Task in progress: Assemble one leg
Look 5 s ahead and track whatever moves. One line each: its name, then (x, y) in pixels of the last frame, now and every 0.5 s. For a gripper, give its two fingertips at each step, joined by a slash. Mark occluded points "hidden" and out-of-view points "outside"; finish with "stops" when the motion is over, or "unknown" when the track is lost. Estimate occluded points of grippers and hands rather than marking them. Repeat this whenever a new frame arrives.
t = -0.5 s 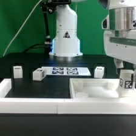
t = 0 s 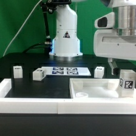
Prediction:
gripper: (118, 75)/outside (115, 76)/outside (117, 77)/outside (122, 77)/(133, 77) (122, 77)/(133, 79) (124, 76)/(130, 79) (127, 76)/(128, 79) (123, 74)/(134, 80) (117, 75)/outside (115, 75)/outside (116, 76)/outside

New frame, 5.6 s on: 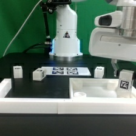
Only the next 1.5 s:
gripper: (121, 77)/(133, 79) (123, 76)/(132, 78) (126, 76)/(129, 78) (126, 76)/(126, 78)

